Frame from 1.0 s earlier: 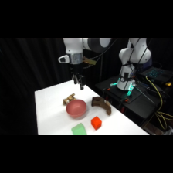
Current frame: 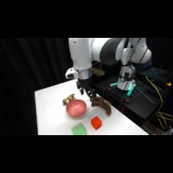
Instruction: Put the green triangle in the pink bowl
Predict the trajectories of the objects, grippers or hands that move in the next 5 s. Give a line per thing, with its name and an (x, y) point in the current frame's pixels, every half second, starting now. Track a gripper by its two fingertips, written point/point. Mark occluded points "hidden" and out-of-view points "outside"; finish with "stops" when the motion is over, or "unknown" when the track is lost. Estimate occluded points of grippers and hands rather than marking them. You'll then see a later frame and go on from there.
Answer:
green triangular block: (79, 131) (79, 131) (79, 131) (79, 131) (78, 131) (77, 131) (75, 131) (71, 126) (74, 112) (74, 102) (74, 100)
gripper: (82, 94)/(91, 101) (86, 108)/(97, 115) (81, 119)/(93, 128) (78, 125)/(89, 133) (73, 129)/(84, 136) (73, 129)/(81, 134) (73, 129)/(79, 133) (70, 124)/(76, 128) (74, 108)/(80, 112) (74, 98)/(78, 101) (74, 97)/(78, 101)

